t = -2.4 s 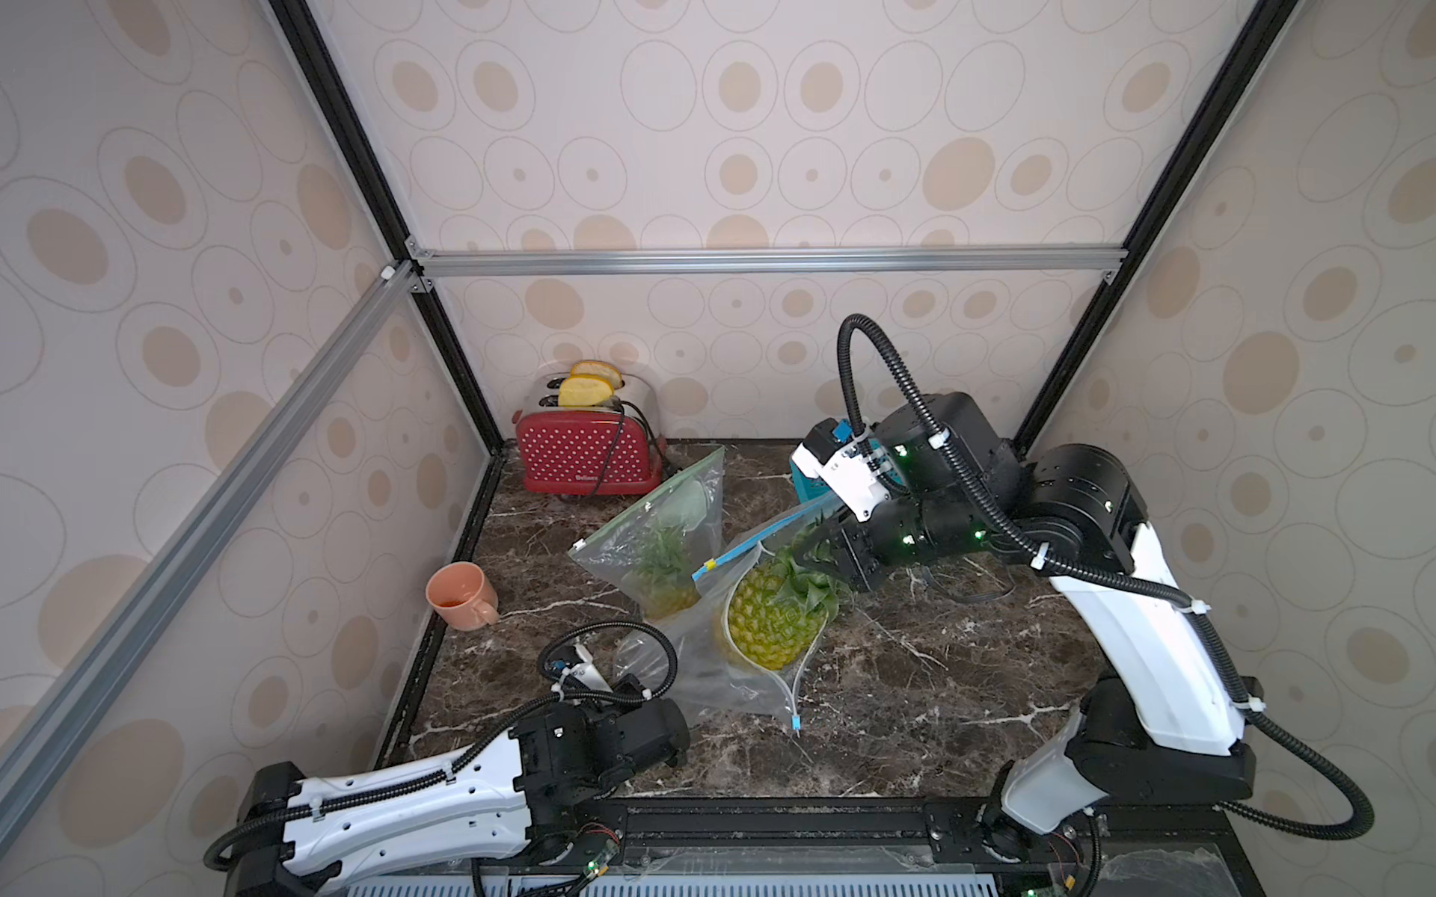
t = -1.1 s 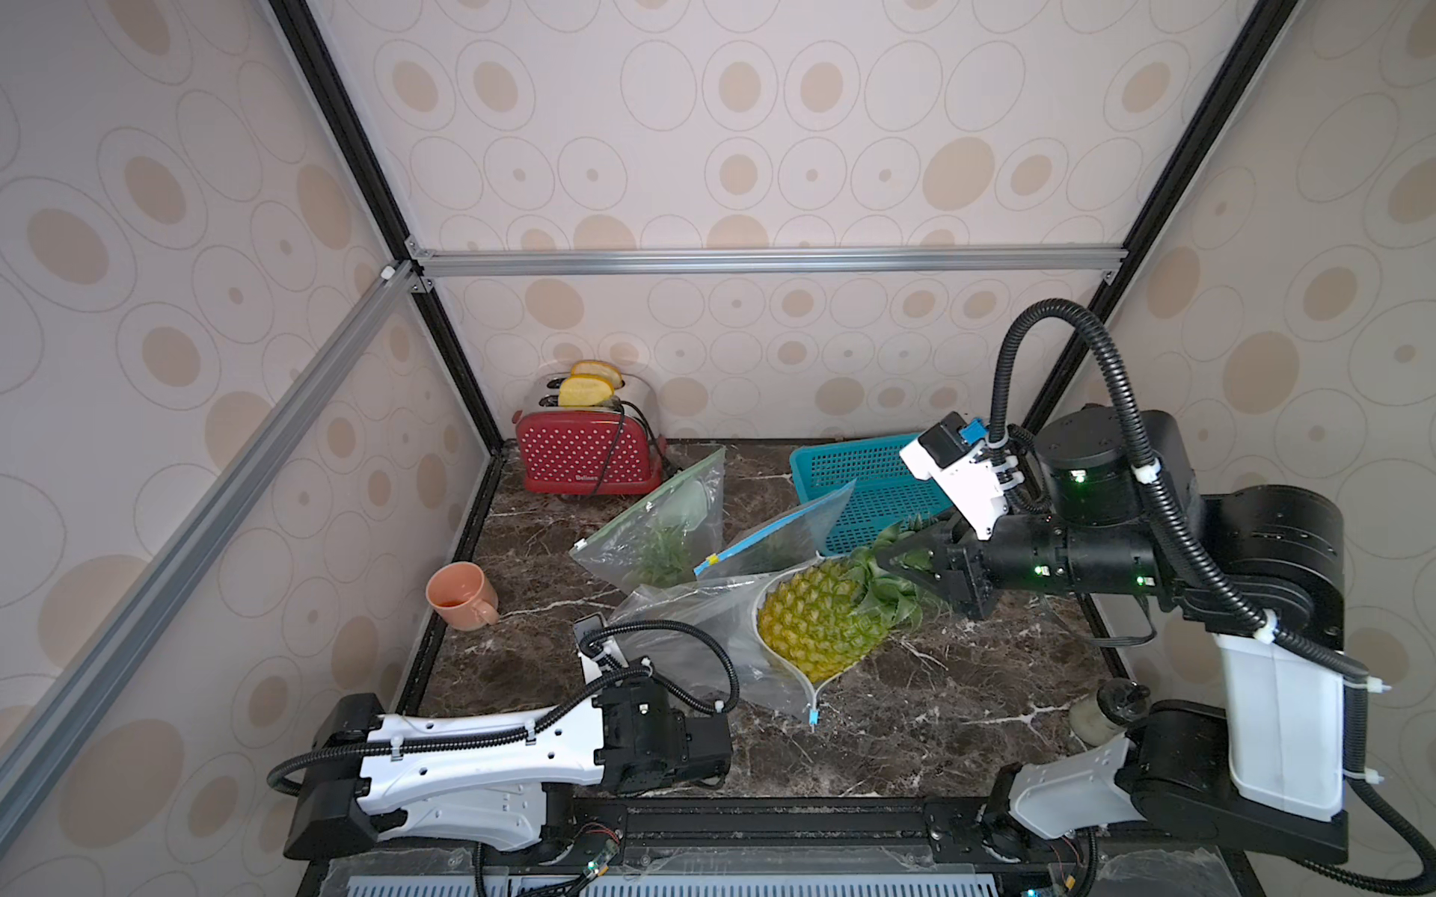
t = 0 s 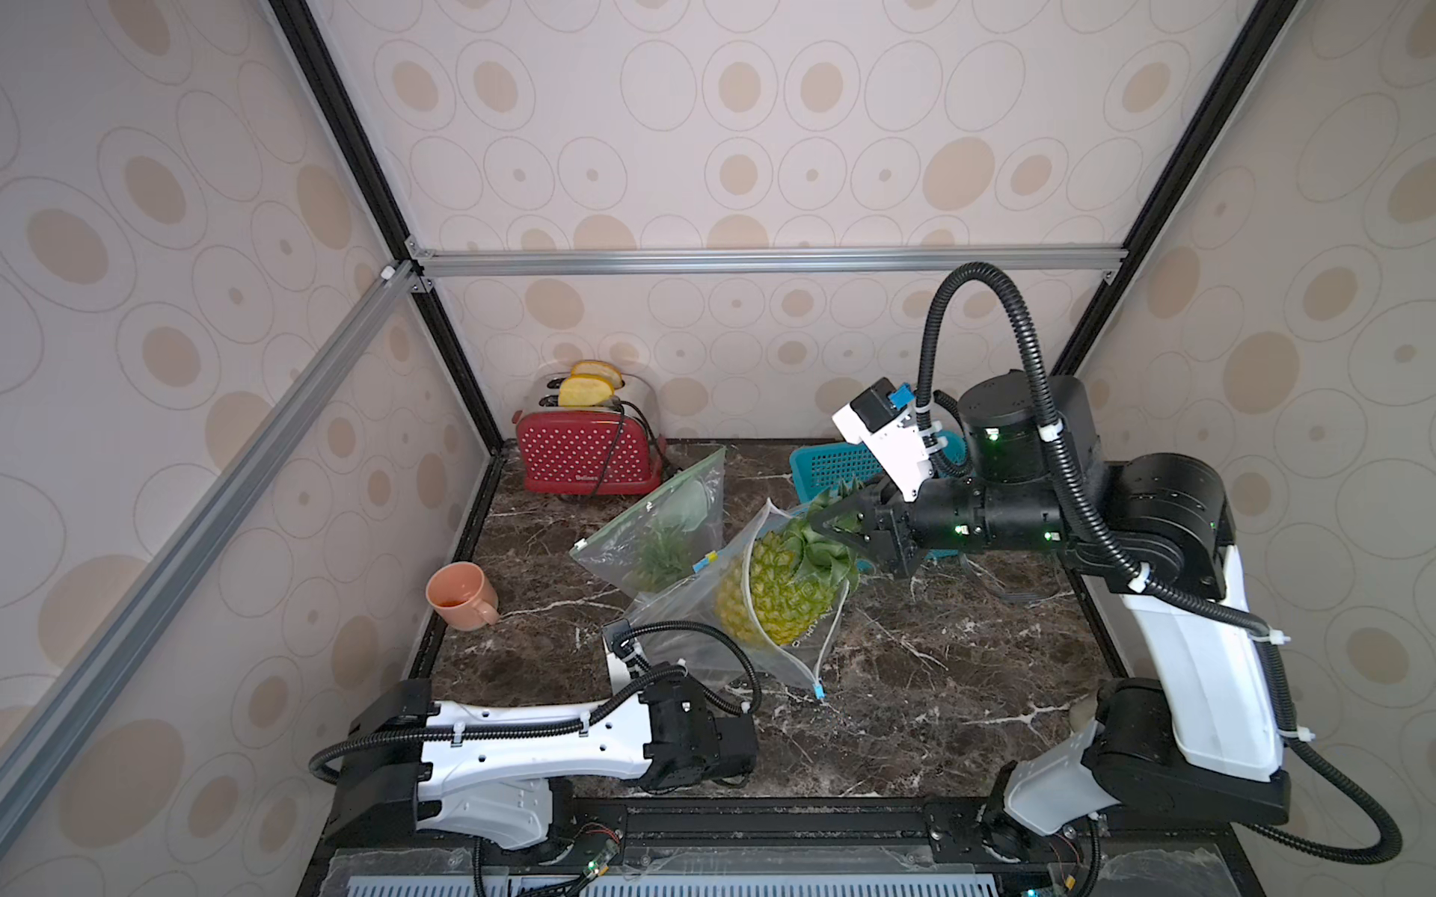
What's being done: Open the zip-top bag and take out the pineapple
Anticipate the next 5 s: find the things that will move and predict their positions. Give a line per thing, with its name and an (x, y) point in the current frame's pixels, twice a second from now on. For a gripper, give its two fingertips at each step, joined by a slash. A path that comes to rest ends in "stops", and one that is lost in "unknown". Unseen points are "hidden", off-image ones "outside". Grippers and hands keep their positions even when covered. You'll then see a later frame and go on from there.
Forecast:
pineapple: (792, 574) (822, 604) (829, 619) (825, 631) (815, 631) (771, 601) (731, 568) (735, 521) (854, 460) (953, 452) (905, 476)
zip-top bag with white zipper: (740, 605) (722, 622) (711, 627) (704, 626) (721, 624) (734, 614) (749, 606) (769, 625) (770, 686) (746, 696) (675, 743)
left gripper: (714, 673)/(722, 677) (721, 669)/(730, 673) (713, 666)/(722, 671) (707, 667)/(716, 671) (729, 661)/(738, 665) (740, 658)/(749, 662) (748, 656)/(757, 661) (738, 665)/(746, 670) (721, 678)/(727, 685) (689, 678)/(694, 687) (627, 618)/(641, 637)
right gripper: (817, 514)/(817, 527) (867, 534)/(867, 548) (879, 553)/(879, 566) (876, 569)/(878, 583) (867, 569)/(869, 582) (804, 532)/(805, 545) (749, 493)/(749, 506) (756, 444)/(756, 458) (872, 399)/(872, 414) (949, 401)/(958, 410) (907, 422)/(919, 429)

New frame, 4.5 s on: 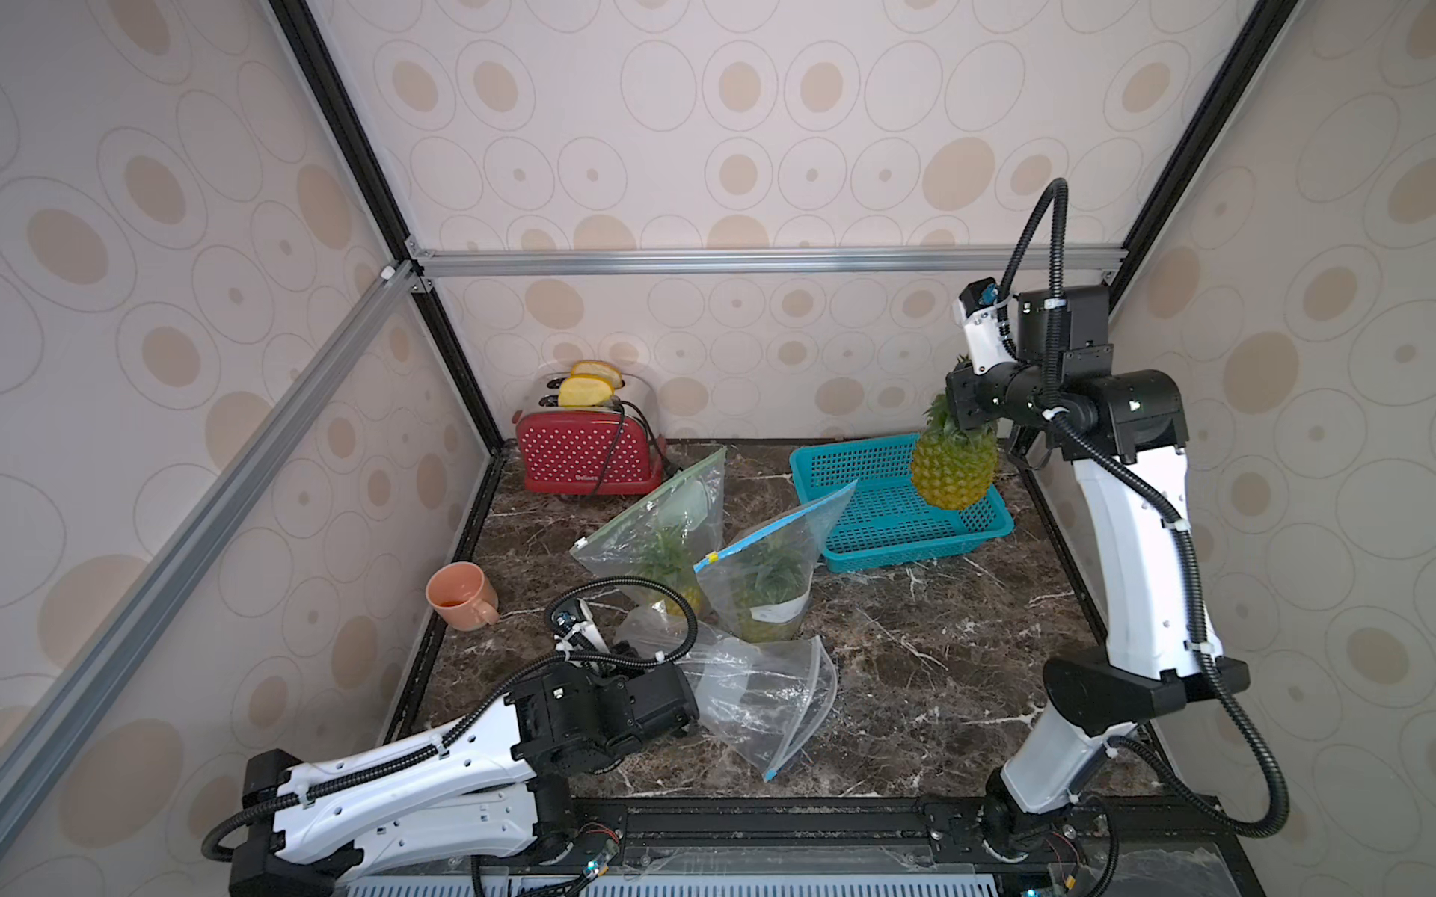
pineapple: (956, 451) (909, 475) (860, 478) (834, 471) stops
zip-top bag with white zipper: (752, 693) (675, 745) (665, 728) stops
left gripper: (693, 682)/(698, 691) (628, 621)/(642, 641) (611, 571)/(631, 585) (606, 565)/(626, 579) (606, 561)/(624, 576) (614, 555)/(631, 585) (616, 564)/(629, 598) (615, 568)/(624, 604) (613, 572)/(620, 610) (629, 572)/(636, 608) (646, 565)/(647, 601)
right gripper: (951, 399)/(960, 408) (911, 422)/(922, 428) (858, 430)/(870, 437) (834, 428)/(845, 435) (835, 424)/(850, 444) (812, 453)/(825, 475) (785, 524)/(796, 533) (783, 534)/(793, 543) (781, 544)/(790, 553) (779, 553)/(788, 560) (772, 552)/(781, 559)

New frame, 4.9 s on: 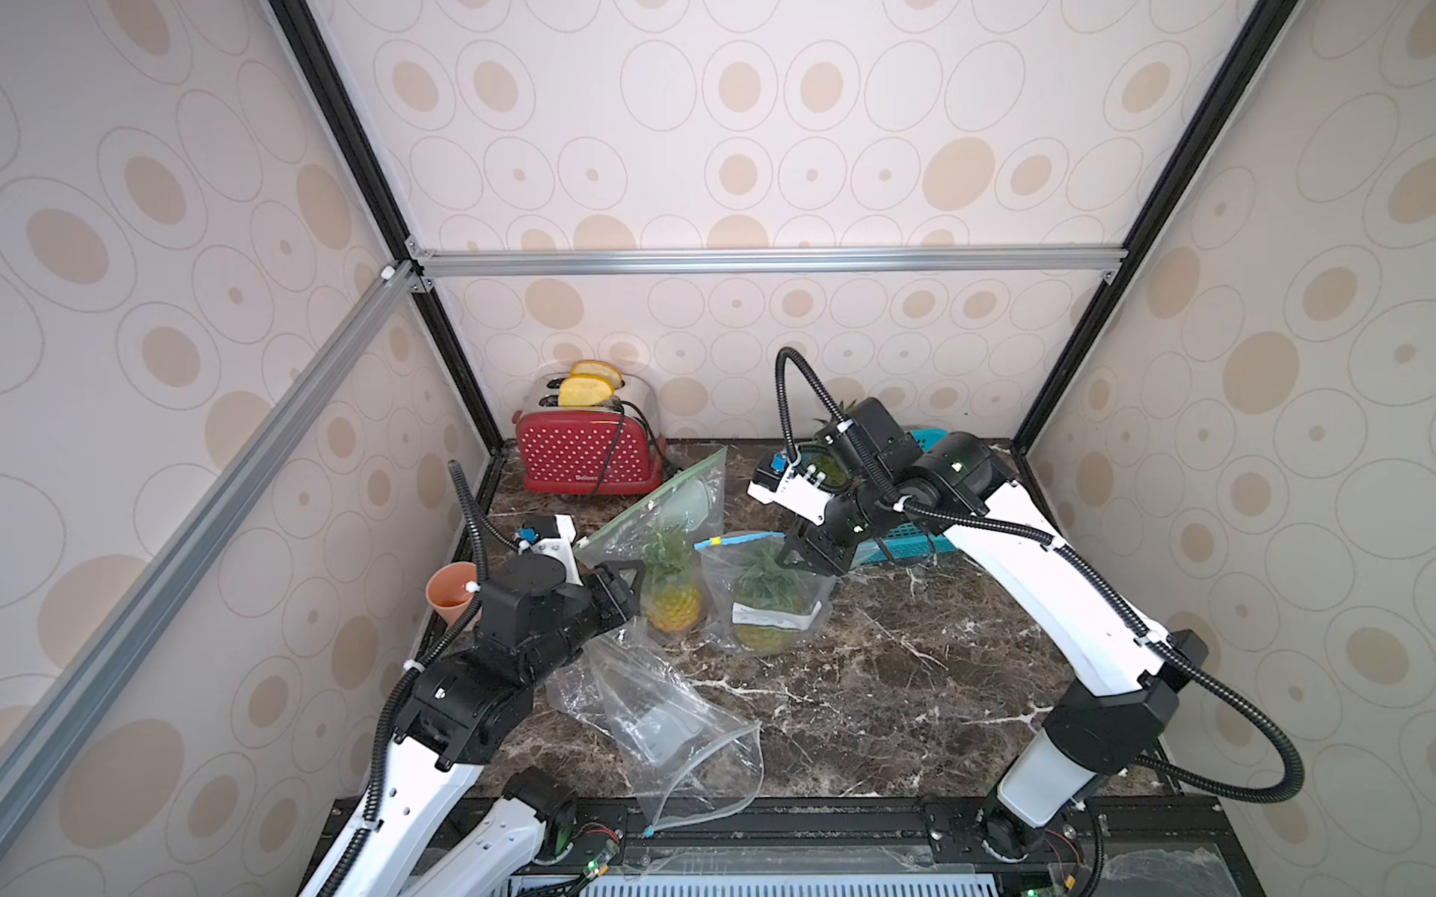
left gripper: (642, 567)/(644, 603) (673, 552)/(666, 585) (691, 552)/(678, 583) (702, 552)/(689, 579) (706, 546)/(696, 566) (704, 543)/(699, 552) (699, 546)/(695, 553) (695, 543)/(692, 551) (698, 538)/(696, 545) (702, 536)/(700, 543) (718, 518)/(716, 527)
right gripper: (776, 554)/(785, 561) (743, 538)/(752, 549) (714, 536)/(720, 547) (711, 538)/(718, 549) (711, 540)/(718, 549) (712, 538)/(719, 545) (718, 540)/(723, 547) (767, 536)/(772, 543) (850, 531)/(855, 538) (880, 543)/(884, 549) (880, 527)/(893, 540)

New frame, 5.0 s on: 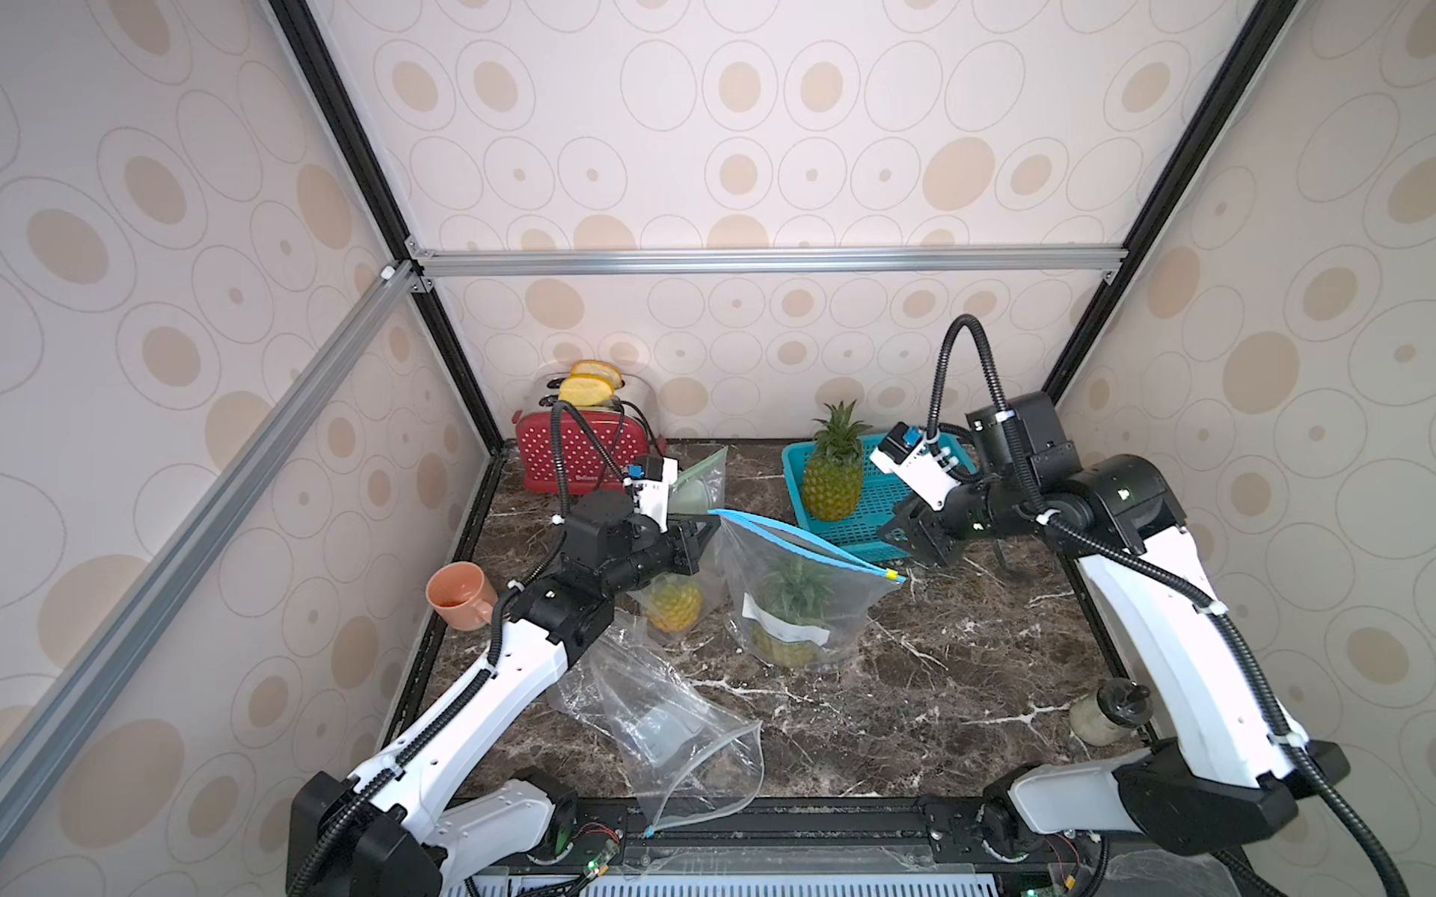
pineapple: (790, 614) (790, 614) (790, 614) (790, 614) (790, 617) (790, 617) (790, 617) (791, 615) (792, 613) (809, 587) (831, 555)
zip-top bag with blue zipper: (801, 592) (808, 594) (808, 594) (801, 592) (796, 595) (795, 598) (798, 595) (799, 594) (799, 594) (821, 575) (848, 550)
left gripper: (718, 518)/(716, 527) (731, 518)/(729, 527) (729, 523)/(727, 531) (727, 525)/(725, 534) (729, 532)/(727, 541) (730, 535)/(727, 544) (733, 531)/(730, 540) (731, 533)/(730, 544) (731, 536)/(734, 549) (747, 547)/(752, 558) (766, 560)/(773, 570)
right gripper: (880, 527)/(893, 540) (808, 529)/(819, 543) (794, 538)/(808, 554) (783, 552)/(799, 570) (768, 569)/(788, 588) (770, 574)/(792, 591) (771, 571)/(794, 589) (776, 571)/(793, 585) (782, 572)/(792, 580) (807, 542)/(816, 550) (836, 504)/(845, 514)

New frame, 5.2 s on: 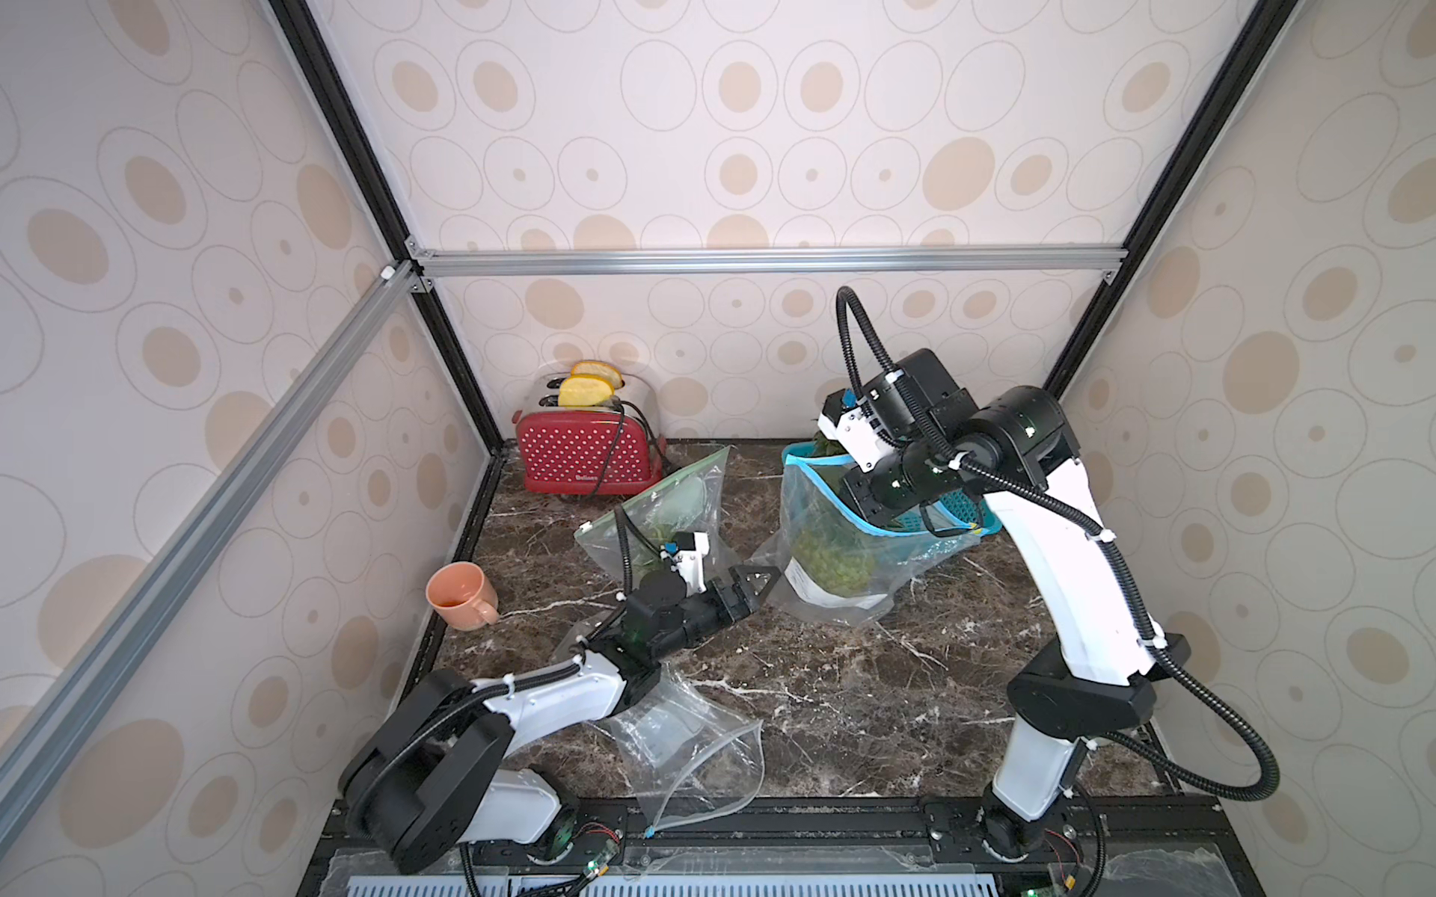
pineapple: (839, 543) (843, 540) (847, 537) (871, 523) (894, 516) (923, 510) (955, 517) (959, 515) (909, 489) (920, 458) (910, 462)
zip-top bag with blue zipper: (859, 540) (851, 548) (843, 556) (846, 562) (861, 559) (885, 551) (912, 557) (886, 591) (871, 619) (837, 631) (812, 653)
left gripper: (774, 565)/(781, 574) (766, 574)/(773, 583) (758, 583)/(765, 592) (792, 592)/(799, 601) (820, 597)/(827, 605) (861, 584)/(867, 593) (888, 572)/(893, 581) (865, 572)/(869, 581) (848, 574)/(853, 583) (819, 546)/(817, 565) (788, 549)/(769, 587)
right gripper: (848, 489)/(857, 500) (857, 488)/(864, 500) (866, 487)/(871, 500) (898, 481)/(902, 495) (920, 477)/(924, 490) (951, 475)/(953, 489) (999, 483)/(999, 499) (996, 483)/(998, 497) (918, 451)/(927, 462) (919, 419)/(928, 430) (912, 417)/(924, 426)

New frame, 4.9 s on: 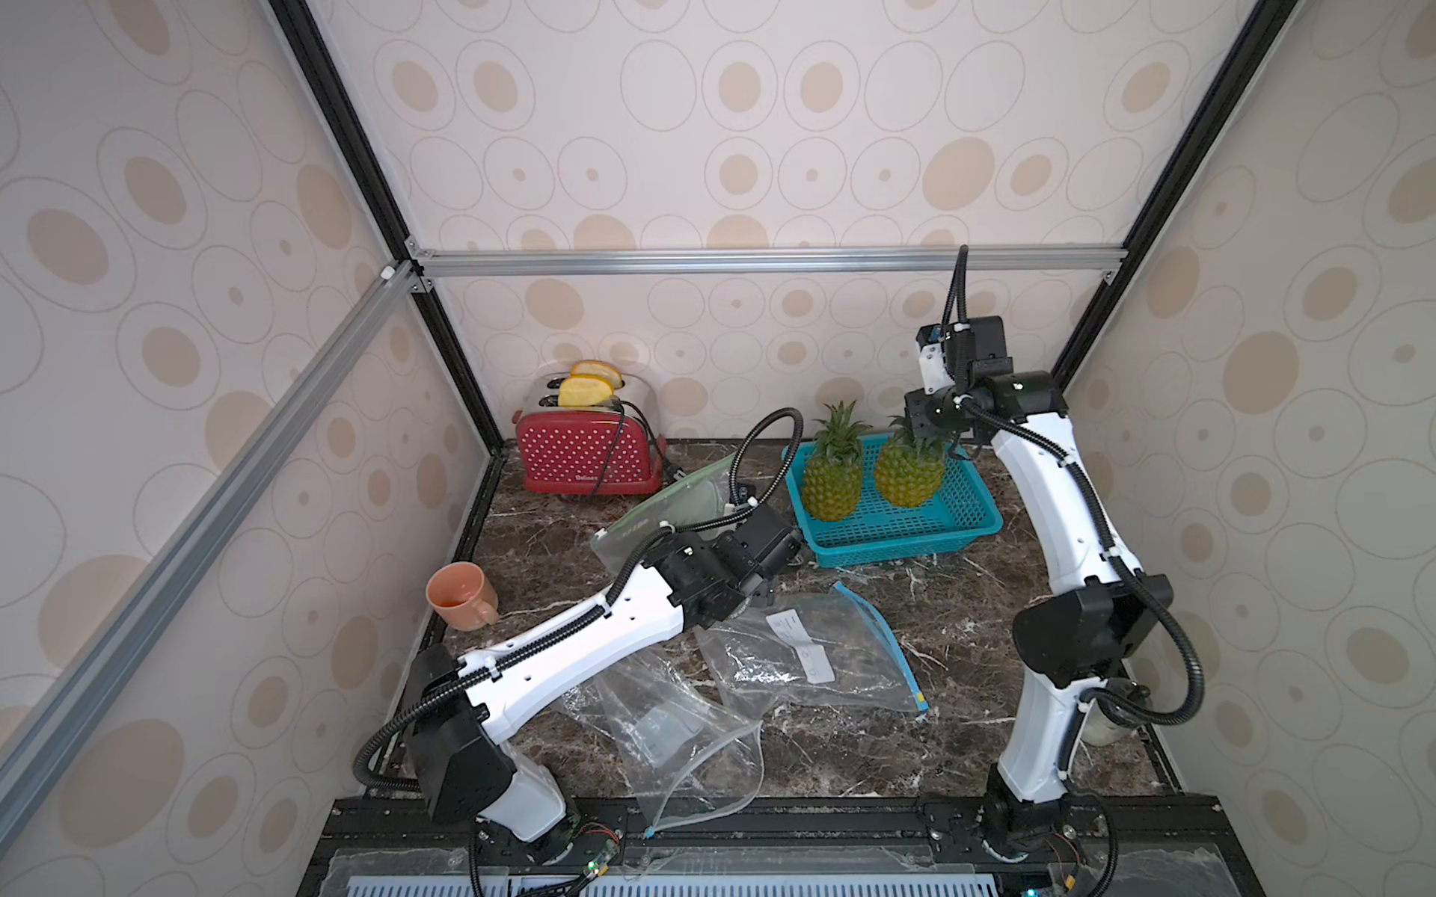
zip-top bag with green zipper: (671, 543) (671, 543) (671, 543) (671, 543) (671, 543) (671, 544) (672, 547) (675, 556) (690, 558) stops
left gripper: (794, 552)/(774, 590) (763, 538)/(749, 576) (758, 538)/(745, 576) (680, 534)/(684, 563) (657, 548)/(666, 576) (635, 563)/(647, 588) (617, 574)/(632, 599) (617, 574)/(631, 599) (613, 574)/(626, 599) (586, 557)/(600, 579) (587, 561)/(601, 582)
right gripper: (913, 417)/(924, 426) (909, 417)/(920, 426) (900, 422)/(911, 431) (862, 428)/(882, 446) (814, 443)/(828, 459) (767, 457)/(774, 472) (731, 474)/(733, 487) (738, 502)/(743, 511) (763, 515)/(772, 526) (758, 515)/(770, 530) (719, 513)/(730, 525)

